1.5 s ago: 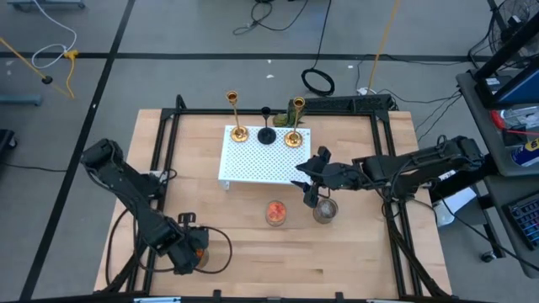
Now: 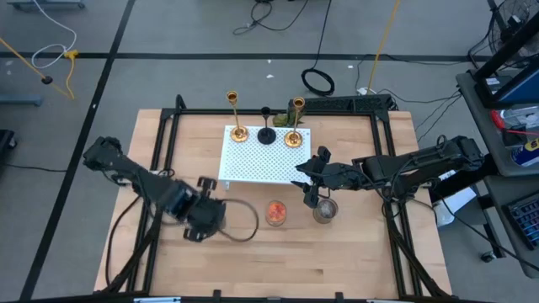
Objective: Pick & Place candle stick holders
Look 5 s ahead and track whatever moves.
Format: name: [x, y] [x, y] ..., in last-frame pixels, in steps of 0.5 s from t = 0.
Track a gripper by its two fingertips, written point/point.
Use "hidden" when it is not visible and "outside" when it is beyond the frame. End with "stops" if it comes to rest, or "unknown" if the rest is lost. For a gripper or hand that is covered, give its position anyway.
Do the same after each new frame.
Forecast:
glass holder with orange candle: [214, 220] [222, 200] [230, 181] [238, 162] [236, 166] [235, 165] [235, 163] [233, 162] [231, 161] [228, 161] [225, 160]
robot's left gripper: [212, 210]/[212, 210] [233, 163]/[233, 163] [234, 149]/[234, 149] [234, 147]/[234, 148] [234, 142]/[234, 146] [232, 151]/[232, 155] [235, 168]/[234, 172] [234, 178]/[234, 182] stops
robot's right gripper: [292, 181]/[296, 167] [292, 181]/[296, 167] [292, 181]/[296, 167] [292, 181]/[296, 167] [292, 181]/[296, 167] [293, 202]/[294, 188] [282, 213]/[283, 202] [282, 209]/[285, 200] [284, 203]/[288, 195] [279, 209]/[283, 201] [286, 207]/[289, 198]

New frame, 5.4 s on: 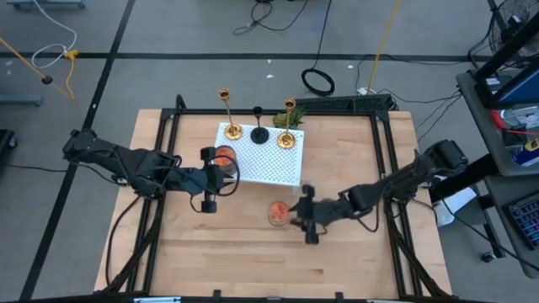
glass holder with orange candle: [279, 214] [278, 213] [277, 211] [277, 209] [277, 208] [277, 209] [268, 210] [259, 184] [260, 163] [264, 161] [266, 161]
robot's right gripper: [288, 221]/[288, 211] [283, 231]/[280, 220] [282, 225]/[280, 217] [280, 218]/[278, 210] [282, 218]/[280, 211] [284, 215]/[283, 215] [272, 221]/[272, 221] [264, 195]/[264, 195] [264, 172]/[264, 172] [265, 168]/[265, 167] [262, 169]/[262, 164]

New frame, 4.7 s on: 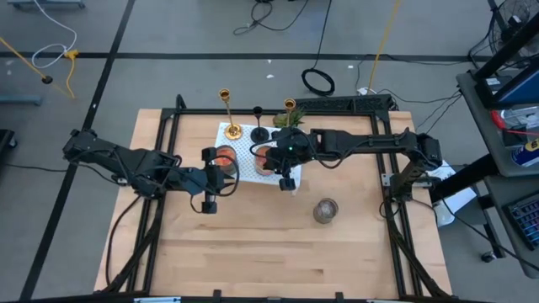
robot's left gripper: [234, 178]/[234, 182] [234, 178]/[234, 182] [234, 178]/[234, 182] [223, 167]/[223, 171] stops
robot's right gripper: [264, 168]/[264, 166] [262, 169]/[261, 163] [274, 170]/[273, 163] [284, 162]/[285, 155] [280, 162]/[281, 156] [274, 164]/[275, 158] [273, 162]/[274, 156] [271, 163]/[272, 157] [281, 169]/[281, 163] [303, 215]/[302, 209] [324, 227]/[325, 222]

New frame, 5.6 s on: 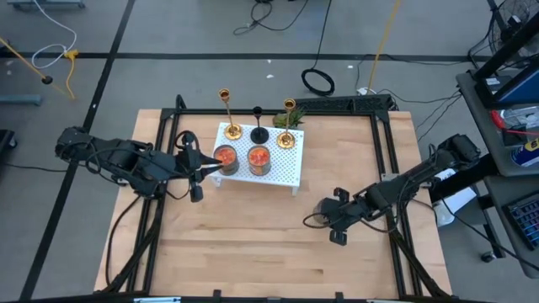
smoky gray glass holder: [325, 210] [325, 211] [325, 211] [321, 213] [312, 206] [299, 186] [288, 170] [287, 169] [286, 168] stops
robot's right gripper: [324, 224]/[324, 219] [323, 221]/[323, 216] [323, 221]/[323, 216] [324, 219]/[324, 218] [311, 223]/[311, 223] [297, 217]/[297, 217] [291, 178]/[291, 178] [289, 176]/[289, 176] [288, 172]/[288, 172] stops

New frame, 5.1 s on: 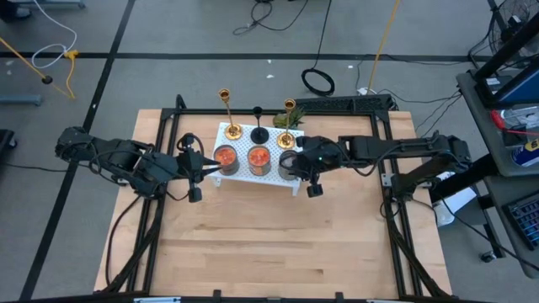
robot's left gripper: [221, 163]/[221, 167] [221, 163]/[221, 167] [221, 164]/[221, 168] [221, 164]/[221, 168] [221, 166]/[221, 170] [199, 152]/[199, 156] [201, 166]/[201, 170] [216, 178]/[216, 182] [212, 172]/[212, 176] stops
robot's right gripper: [289, 173]/[288, 169] [285, 172]/[285, 169] [305, 165]/[306, 162] [299, 167]/[299, 164] [300, 169]/[300, 166] [313, 179]/[313, 176] [330, 182]/[330, 182] [335, 178]/[335, 178] [340, 179]/[340, 179] [345, 179]/[345, 179] [345, 181]/[345, 181]

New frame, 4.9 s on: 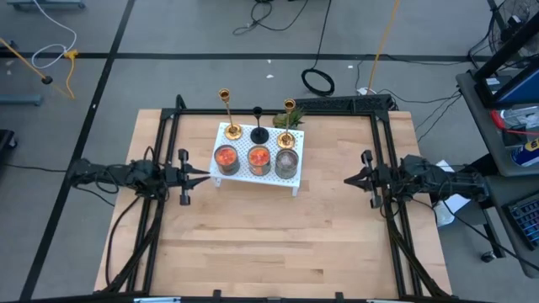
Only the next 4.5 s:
robot's right gripper: [347, 180]/[347, 180] [340, 183]/[340, 183] [337, 175]/[337, 175] stops

